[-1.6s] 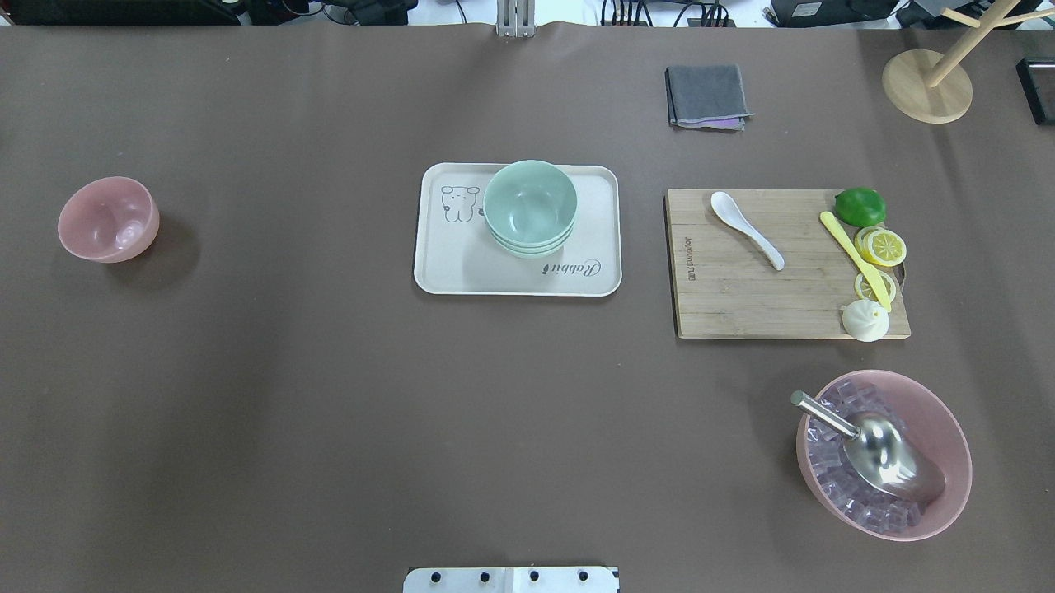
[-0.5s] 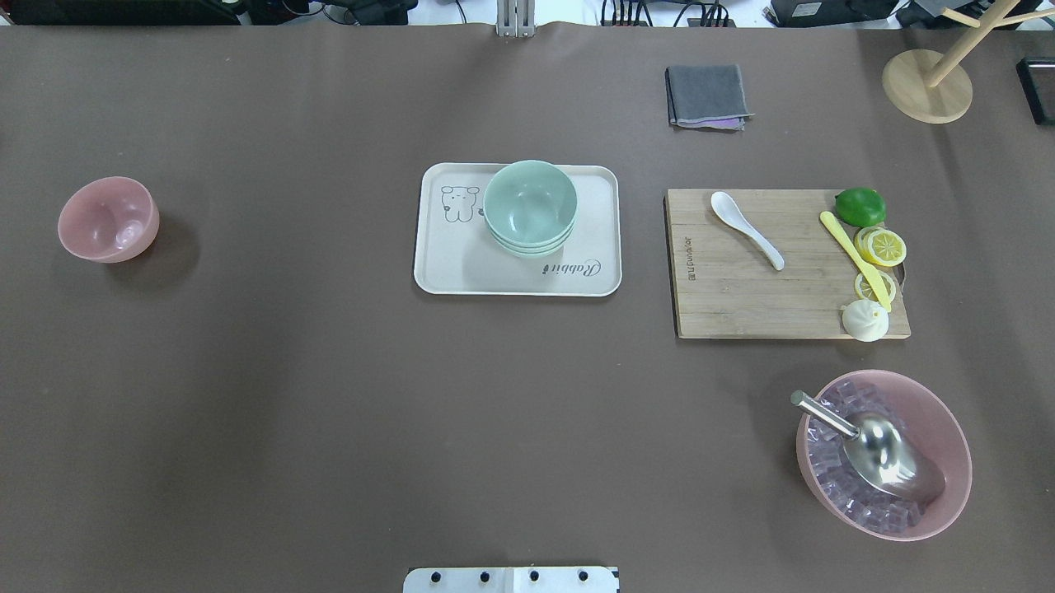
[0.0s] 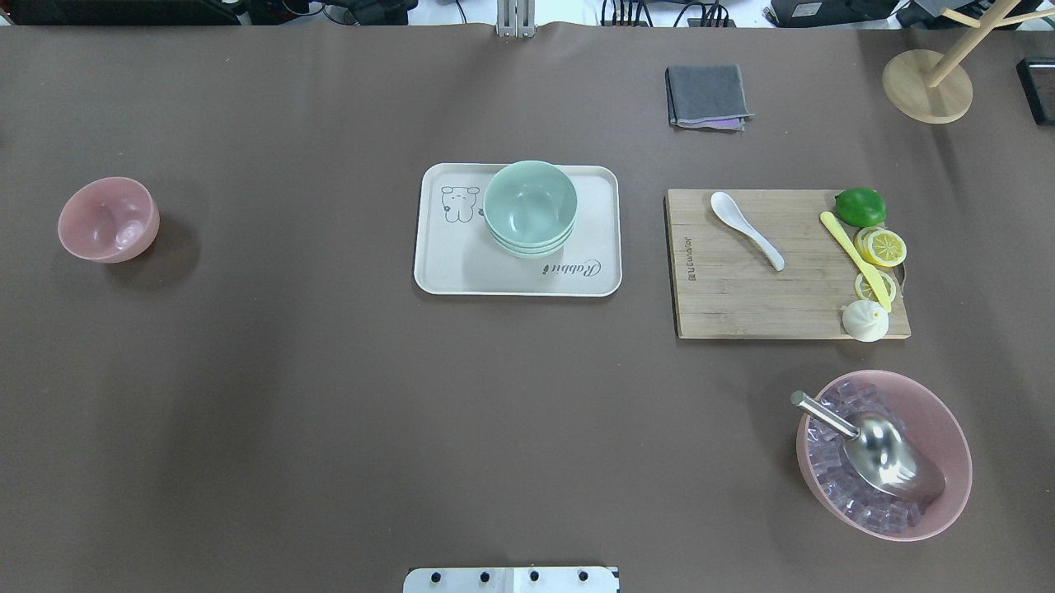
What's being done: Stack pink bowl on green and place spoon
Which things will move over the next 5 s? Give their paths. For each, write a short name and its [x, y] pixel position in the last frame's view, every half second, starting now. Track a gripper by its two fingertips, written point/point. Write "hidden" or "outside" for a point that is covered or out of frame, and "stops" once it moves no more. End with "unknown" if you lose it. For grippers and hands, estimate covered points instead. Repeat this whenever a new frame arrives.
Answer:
small pink bowl: [109, 219] [109, 219] [109, 219] [109, 219] [109, 219] [109, 219] [109, 219] [109, 219] [109, 219] [114, 221] [138, 205]
robot's left gripper: outside outside outside outside outside/[49, 221] [38, 209]/[70, 220] [52, 214]/[65, 218] [61, 205]/[76, 210] [67, 206]/[82, 211] [74, 209]/[86, 213] [95, 201]/[97, 202]
robot's right gripper: outside outside [1035, 258]/outside [985, 261]/[1038, 240] [954, 263]/[1009, 244] stops

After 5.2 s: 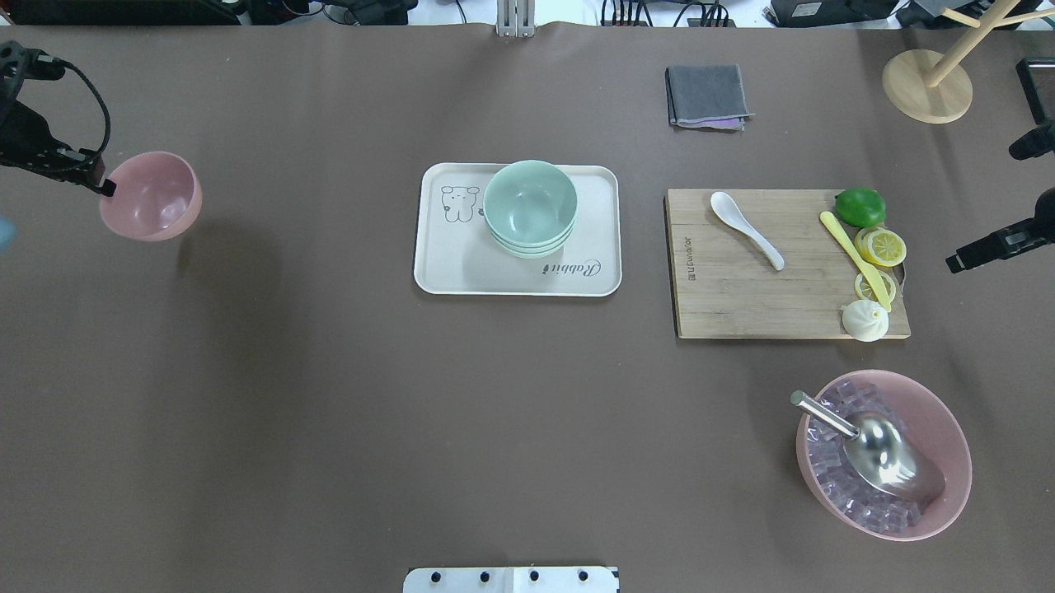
small pink bowl: [150, 196] [264, 144] [364, 159] [463, 181] [542, 198] [538, 200] stops
robot's left gripper: [110, 190]/[112, 191] [213, 150]/[215, 150] [378, 153]/[380, 153] [473, 185]/[475, 184] [494, 214]/[496, 213] [490, 218]/[492, 217] [487, 215]/[489, 215] [485, 213]/[487, 212] [481, 213]/[485, 211] [440, 199]/[488, 185] [248, 171]/[308, 166]
robot's right gripper: [953, 265]/[1007, 246] [952, 265]/[1007, 246] [952, 265]/[1007, 246] [952, 265]/[1007, 246] [953, 265]/[1007, 246] [953, 265]/[1008, 246] [953, 265]/[1007, 246] [953, 265]/[1007, 246] [953, 265]/[1007, 246] [950, 263]/[1004, 244] [908, 243]/[960, 221]

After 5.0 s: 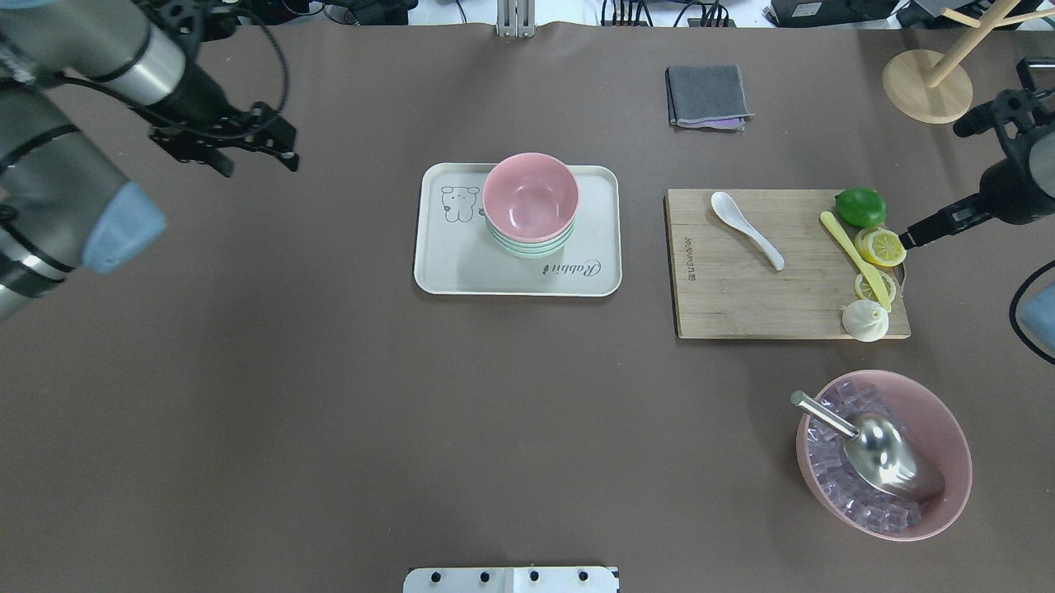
white ceramic spoon: [743, 226] [743, 226] [743, 226] [743, 226] [743, 226] [744, 223] [728, 196] [677, 169] [633, 163] hidden hidden
robot's left gripper: [235, 170]/[294, 165] outside/[19, 165] outside outside outside outside outside outside outside outside outside
robot's right gripper: [904, 242]/[956, 220] [804, 246]/[852, 214] [740, 257]/[782, 224] [745, 256]/[772, 235] [753, 255]/[770, 242] [759, 249]/[769, 242] [746, 223]/[754, 217] [700, 194]/[710, 189] [600, 209]/[612, 205] [526, 229]/[539, 227] [527, 227]/[539, 224]

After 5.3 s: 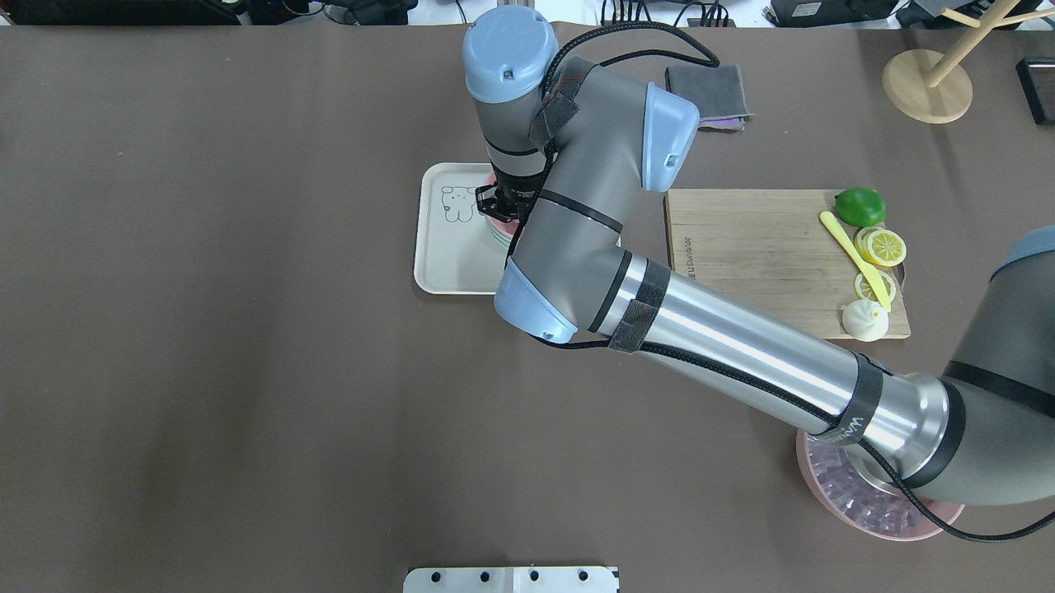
robot's right gripper: [531, 225]/[543, 223] [512, 215]/[570, 204] [570, 135]/[637, 129] [742, 64]/[810, 63] [968, 85]/[1037, 77] outside outside outside stops

